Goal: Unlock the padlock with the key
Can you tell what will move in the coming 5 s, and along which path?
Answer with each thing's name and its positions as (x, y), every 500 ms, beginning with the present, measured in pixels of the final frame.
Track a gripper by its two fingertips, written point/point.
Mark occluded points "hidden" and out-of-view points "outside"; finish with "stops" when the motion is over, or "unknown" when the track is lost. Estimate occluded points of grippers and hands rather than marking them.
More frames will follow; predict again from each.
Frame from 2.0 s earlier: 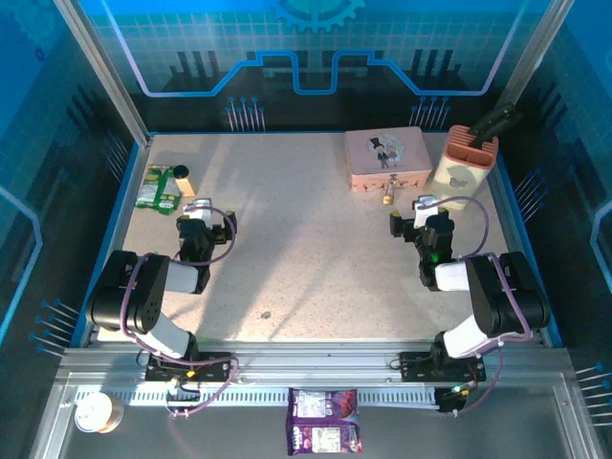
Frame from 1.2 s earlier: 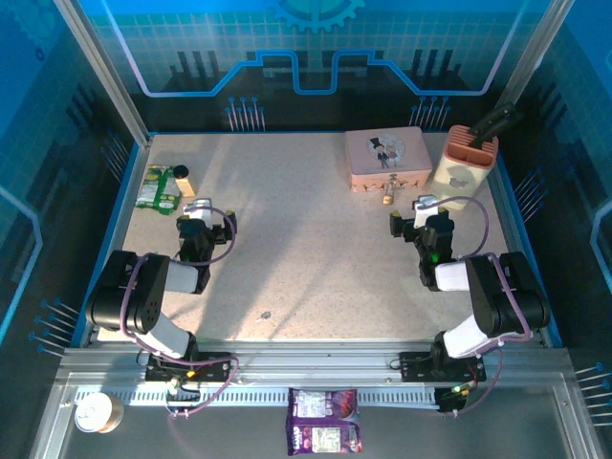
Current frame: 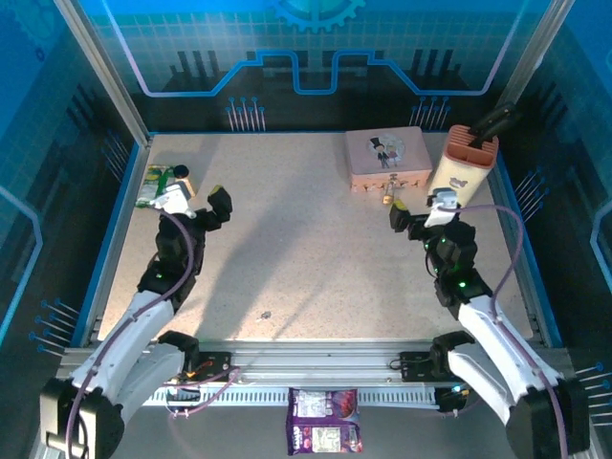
small silver key: (263, 317) (263, 317) (263, 317) (263, 317) hidden hidden hidden hidden hidden hidden (322, 251)
robot's left gripper: (184, 199)/(217, 188) (190, 239)/(217, 223) (207, 256)/(234, 246) (178, 267)/(207, 254) (168, 274)/(197, 258) (167, 276)/(196, 259) (167, 276)/(196, 259) (166, 276)/(195, 259) (171, 277)/(200, 260) (215, 265)/(240, 255) (261, 258)/(280, 256)
robot's right gripper: (399, 200)/(435, 198) (411, 217)/(442, 226) (347, 259)/(379, 252) (277, 293)/(305, 281) (257, 314)/(276, 305) (260, 316)/(273, 310) (261, 318)/(270, 314) (264, 316)/(268, 315) (275, 314)/(276, 314) (294, 283)/(294, 283) (325, 253)/(326, 254)

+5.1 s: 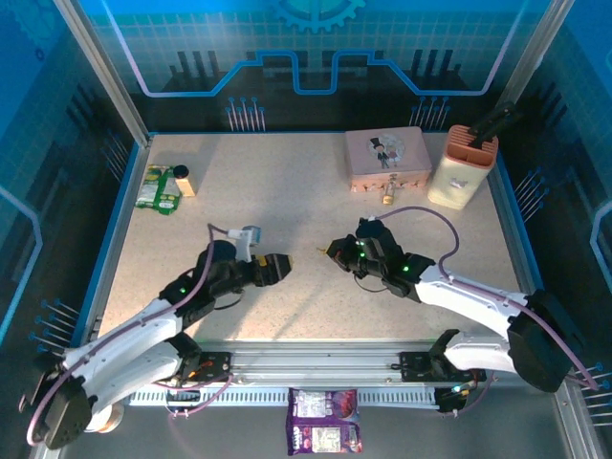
small silver key: (322, 251) (322, 250) (319, 251) (317, 251) (314, 250) (311, 245) (313, 241) (318, 240) stops
robot's left gripper: (273, 259)/(291, 259) (306, 247)/(319, 250) (310, 246)/(318, 247) (311, 246)/(315, 246) (312, 244)/(312, 244) (305, 237)/(306, 237) (312, 234)/(312, 234) stops
robot's right gripper: (328, 250)/(329, 250) (328, 249)/(328, 249) (323, 250)/(324, 250) (322, 251)/(322, 251) (322, 250)/(323, 252) (334, 237)/(347, 245) (335, 234)/(342, 233) (327, 239)/(332, 238) (322, 239)/(325, 238) stops

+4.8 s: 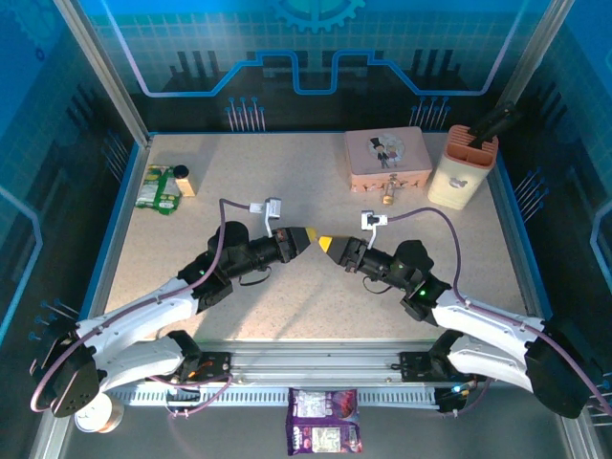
small silver key: (318, 238) (318, 238) (320, 237) (378, 232) (413, 241) (434, 250) (428, 256) (417, 259) (416, 259) (416, 259) (411, 259)
pink tin box: (387, 159) (387, 159) (387, 159) (387, 159) (387, 159) (387, 159) (387, 159) (387, 159) (386, 159) (379, 159) (359, 161)
robot's left gripper: (315, 231)/(315, 231) (315, 230)/(315, 230) (310, 229)/(316, 229) (292, 213)/(310, 211) (352, 207)/(370, 205) (380, 197)/(400, 197) (377, 199)/(396, 199) (380, 198)/(396, 196) (380, 197)/(390, 195) (378, 197)/(383, 196) (360, 199)/(363, 198)
robot's right gripper: (322, 239)/(324, 239) (322, 240)/(323, 240) (326, 239)/(326, 239) (384, 235)/(385, 235) (429, 243)/(429, 243) (441, 254)/(442, 254) (435, 260)/(436, 260) (424, 263)/(425, 263) stops

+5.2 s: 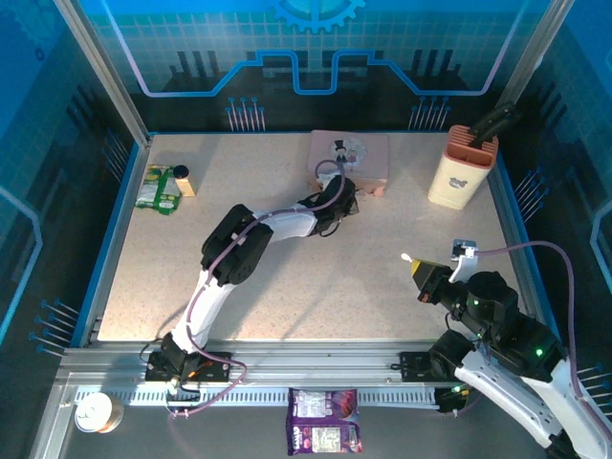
small silver key: (407, 258) (398, 256) (391, 258) (387, 258) (385, 258) (383, 258) (381, 261) (377, 267) (372, 273) (365, 273) (359, 274)
pink tin box: (348, 163) (315, 172) (310, 197) (308, 210) stops
robot's left gripper: (346, 201)/(349, 200) (317, 211)/(319, 210) (318, 238)/(321, 237) (322, 254)/(325, 253) (319, 260)/(328, 258) (318, 253)/(332, 253) (322, 254)/(328, 253) (323, 255)/(327, 254) (319, 255)/(322, 254) (322, 251)/(324, 250) (325, 249)/(327, 248)
robot's right gripper: (415, 261)/(415, 261) (404, 259)/(405, 259) (396, 261)/(397, 261) (393, 262)/(393, 262) (391, 262)/(392, 262) (390, 262)/(391, 262) (387, 263)/(388, 264) (382, 270)/(383, 270) (376, 277)/(377, 277) (370, 278)/(371, 279) (362, 278)/(362, 278)

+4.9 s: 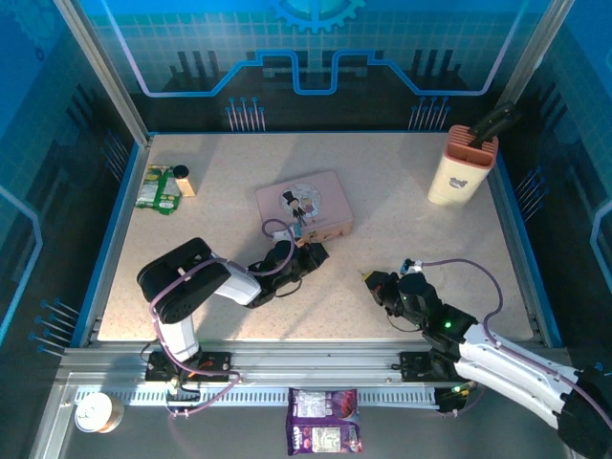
small silver key: (361, 273) (351, 278) (344, 279) (340, 280) (338, 277) (339, 276) stops
pink tin box: (304, 211) (309, 214) (311, 217) stops
robot's left gripper: (324, 250)/(326, 249) (329, 254)/(331, 253) (330, 257)/(332, 256) (332, 260)/(334, 258) (334, 262)/(336, 261) (334, 261)/(337, 260) stops
robot's right gripper: (366, 277)/(366, 277) (354, 279)/(354, 280) (349, 282)/(349, 282) (345, 282)/(345, 283) (342, 279)/(342, 280) (343, 280)/(343, 280) stops

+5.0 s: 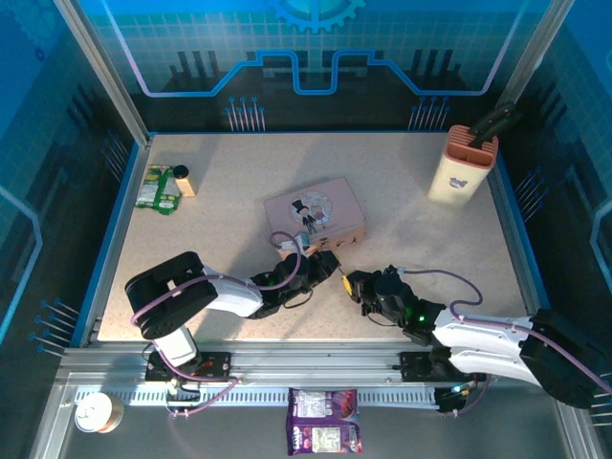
robot's right gripper: (346, 276)/(346, 276) (346, 276)/(346, 276) (346, 275)/(346, 275) (346, 275)/(346, 276) (346, 275)/(346, 275) (345, 271)/(345, 272) (345, 269)/(345, 270) (347, 262)/(348, 268) (361, 265)/(374, 267) (334, 283)/(346, 271) (338, 274)/(347, 265)

